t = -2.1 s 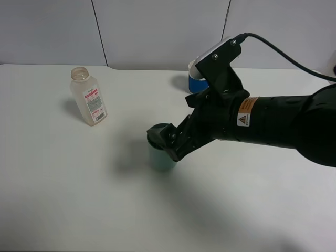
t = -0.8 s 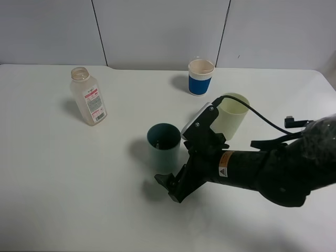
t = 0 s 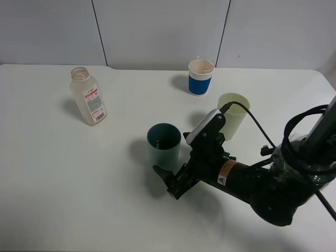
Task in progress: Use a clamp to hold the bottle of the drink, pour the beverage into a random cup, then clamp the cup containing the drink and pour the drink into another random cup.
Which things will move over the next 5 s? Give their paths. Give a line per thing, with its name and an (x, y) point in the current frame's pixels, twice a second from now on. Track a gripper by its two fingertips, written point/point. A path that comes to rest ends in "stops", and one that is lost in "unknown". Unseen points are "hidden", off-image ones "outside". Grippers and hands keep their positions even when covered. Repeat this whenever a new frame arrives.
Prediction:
teal cup: (163, 148) (163, 148) (163, 148) (162, 149) (163, 145) (174, 111) (186, 77) (233, 53) (258, 49) (279, 47) (280, 57)
black robot gripper: (153, 167)/(184, 134) (150, 167)/(182, 134) (147, 167)/(178, 135) (149, 164)/(173, 142) (150, 161)/(174, 138) (157, 128)/(184, 107) (163, 95)/(195, 76) (208, 72)/(240, 56) (233, 67)/(265, 52) (255, 64)/(286, 50) (257, 74)/(287, 59)

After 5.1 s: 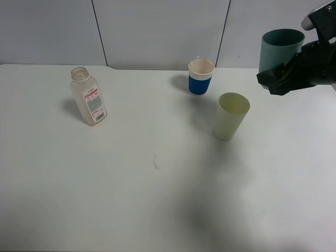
teal cup: (279, 59) (290, 63) (285, 63) (278, 65) (269, 66) (265, 66) (267, 65) (269, 65) (271, 64) (273, 64) (275, 64)
black robot gripper: (257, 76)/(287, 60) (268, 80)/(294, 62) (268, 84)/(293, 63) (266, 87)/(288, 62) (262, 88)/(283, 59) (261, 87)/(280, 56) (265, 86)/(281, 54) (267, 85)/(283, 53) (270, 85)/(284, 52) (273, 84)/(286, 51) (275, 83)/(287, 49)

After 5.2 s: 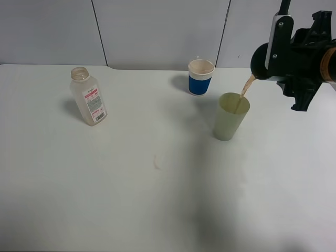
teal cup: (276, 64) (277, 63) (278, 62) (279, 63) (279, 64) (280, 65) (279, 65) (277, 66) (276, 67) (272, 59) (259, 36)
black robot gripper: (277, 83)/(288, 49) (278, 82)/(289, 48) (280, 81)/(290, 47) (281, 80)/(290, 46) (283, 80)/(289, 45) (285, 81)/(288, 44) (284, 81)/(287, 44) (282, 83)/(285, 45) (282, 83)/(284, 45) (270, 81)/(285, 50) (245, 58)/(269, 35)

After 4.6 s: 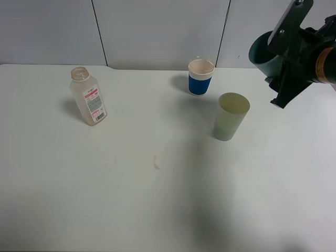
teal cup: (271, 57) (255, 27) (217, 6) (166, 20) (139, 62) (133, 93) (135, 113) (136, 122) (136, 125) (136, 126) (133, 127)
black robot gripper: (265, 80)/(286, 52) (237, 50)/(263, 28) (195, 26)/(226, 8) (145, 42)/(179, 23) (124, 85)/(156, 61) (118, 110)/(149, 87) (121, 128)/(149, 106) (121, 136)/(148, 115) (121, 138)/(148, 118) (121, 140)/(148, 120) (119, 141)/(149, 117)

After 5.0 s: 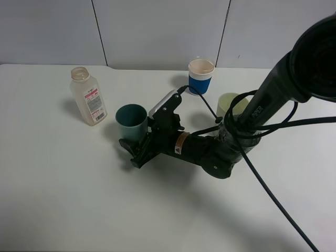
black robot gripper: (119, 141)/(150, 117) (117, 136)/(148, 112) (114, 104)/(144, 80) (180, 61)/(200, 44) (229, 29)/(243, 17) outside outside outside outside outside outside

